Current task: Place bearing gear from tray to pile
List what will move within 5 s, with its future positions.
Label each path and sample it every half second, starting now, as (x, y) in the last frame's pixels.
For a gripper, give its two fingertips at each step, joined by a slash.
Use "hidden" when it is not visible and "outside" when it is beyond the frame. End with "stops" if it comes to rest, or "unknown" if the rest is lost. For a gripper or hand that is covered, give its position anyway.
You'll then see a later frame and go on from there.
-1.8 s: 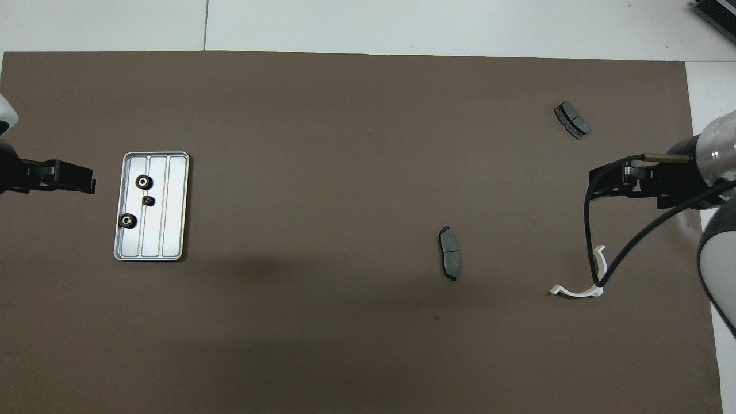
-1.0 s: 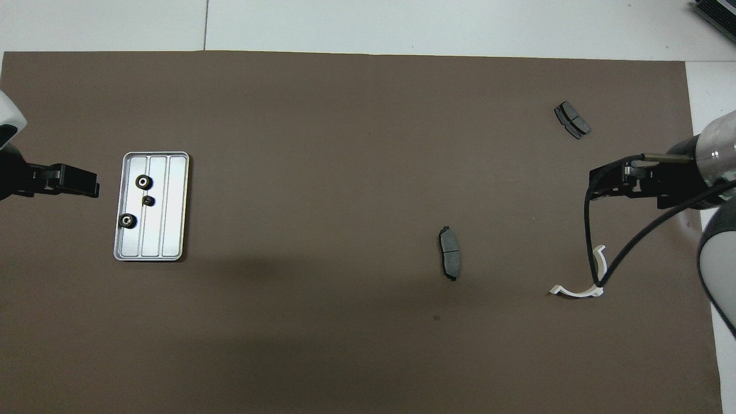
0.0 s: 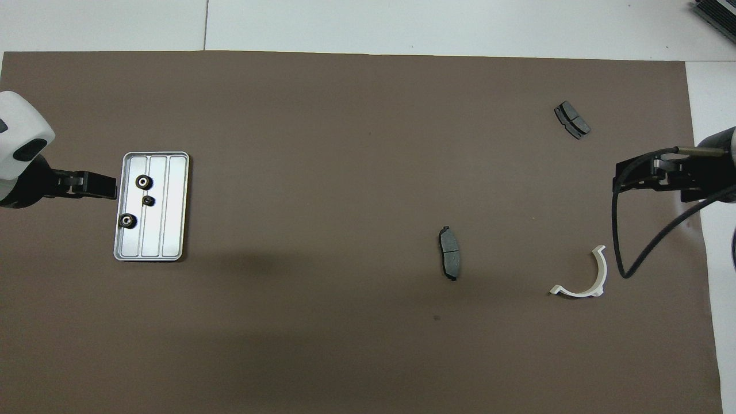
small black bearing gear: (148, 200) (148, 200) (148, 200) (148, 200) (148, 200) (148, 200) (147, 194) hidden hidden (339, 227) (339, 227)
robot's left gripper: (107, 190)/(48, 190) (129, 183)/(79, 185) (159, 184)/(120, 186) (154, 191)/(130, 192) (153, 192)/(133, 193) (154, 192)/(137, 193) (150, 188)/(140, 188) (184, 158)/(174, 160) (314, 195)/(304, 196) (358, 216)/(329, 221) (261, 153)/(222, 168)
robot's right gripper: (678, 194)/(614, 186) (677, 194)/(614, 186) (670, 199)/(608, 191) (667, 200)/(605, 193) (667, 201)/(605, 194) (666, 201)/(605, 194) (667, 201)/(606, 194) (667, 201)/(606, 194) (666, 201)/(605, 194) (664, 195)/(603, 188) (604, 180)/(546, 178)

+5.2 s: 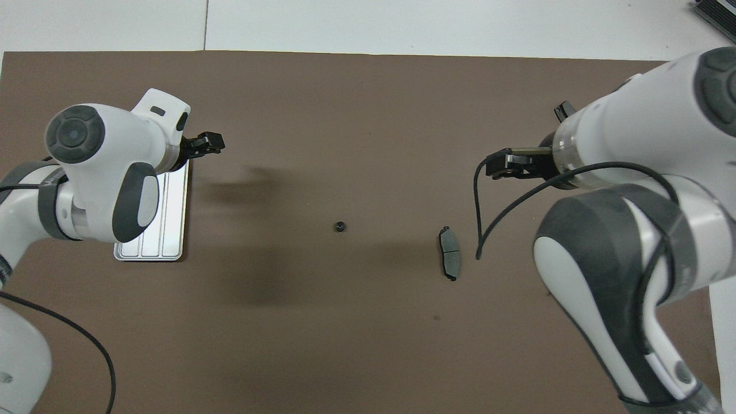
robot's left gripper: (210, 145)/(170, 159) (145, 163)/(105, 170) (151, 169)/(119, 174) (154, 175)/(128, 180) (149, 176)/(134, 178) (159, 163)/(143, 165) (220, 160)/(205, 164) (269, 169)/(255, 174) (265, 166)/(251, 171) stops
robot's right gripper: (548, 176)/(494, 173) (439, 195)/(391, 190) (380, 213)/(337, 208) (358, 219)/(318, 215) (361, 223)/(322, 219) (360, 223)/(322, 219) (355, 219)/(327, 216) (340, 217)/(340, 217) (351, 220)/(328, 218) (351, 230)/(330, 229) (357, 222)/(347, 222)

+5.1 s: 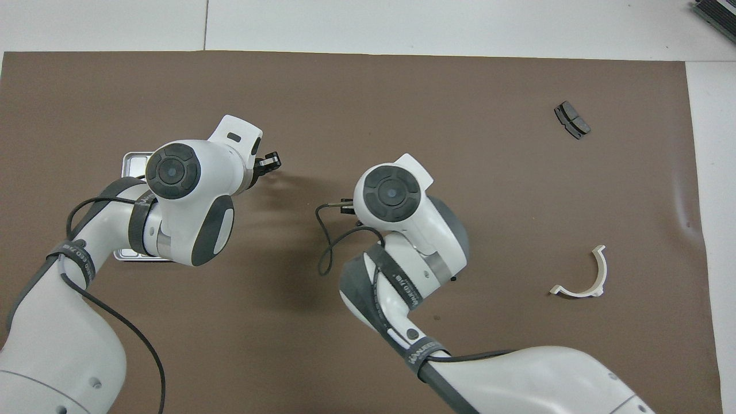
robot's left gripper: (266, 163)/(252, 169) (331, 188)/(316, 192) (354, 201)/(326, 209) (319, 163)/(285, 184) (246, 142)/(214, 164) (197, 136)/(166, 157) (157, 155)/(126, 173) (144, 173)/(113, 185) (143, 190)/(112, 201) (141, 204)/(110, 211) (143, 209)/(111, 212)
robot's right gripper: (380, 208)/(370, 208) (465, 177)/(454, 177) (540, 177)/(530, 176) (560, 180)/(540, 178) (519, 170)/(479, 167) (432, 187)/(390, 182) (383, 202)/(343, 198) (370, 207)/(330, 203) (357, 214)/(325, 213) (348, 210)/(334, 210) (392, 177)/(378, 175)

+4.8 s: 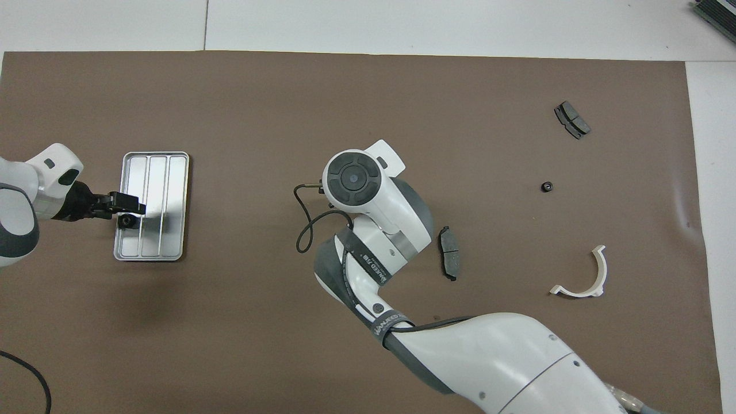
black bearing gear with silver ring: (128, 221) (134, 220) (137, 220) (144, 212) (182, 195) (290, 214) (325, 228) (333, 231) (333, 231) hidden hidden
robot's left gripper: (138, 206)/(106, 211) (154, 210)/(122, 213) (153, 215)/(123, 217) (145, 210)/(131, 211) (192, 185)/(177, 188) (304, 210)/(289, 214) (340, 215)/(307, 222) (271, 156)/(231, 171) (168, 145)/(122, 157) (145, 158)/(94, 167) (186, 177)/(131, 177)
robot's right gripper: (360, 191)/(347, 190) (447, 180)/(433, 179) (514, 207)/(499, 208) (527, 224)/(512, 225) (544, 210)/(503, 212) (556, 179)/(512, 182) (517, 176)/(472, 177) (449, 183)/(405, 178) (382, 201)/(340, 195) (355, 216)/(316, 211) (350, 227)/(315, 224)

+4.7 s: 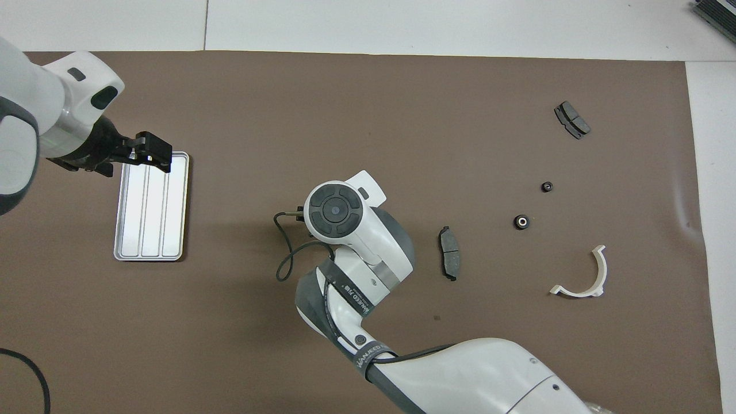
black bearing gear with silver ring: hidden hidden hidden hidden hidden hidden (498, 147) (513, 143) stops
robot's left gripper: (162, 164)/(108, 169) (187, 175)/(132, 176) (157, 171)/(102, 176) (124, 169)/(69, 178) stops
robot's right gripper: (352, 221)/(315, 217) (349, 230)/(316, 227) (347, 230)/(318, 228) (341, 228)/(326, 227) (370, 198)/(355, 196) (460, 157)/(444, 154) (519, 142)/(503, 140) (523, 139)/(508, 137) (522, 136)/(505, 135) (550, 128)/(509, 125) (597, 144)/(545, 141)

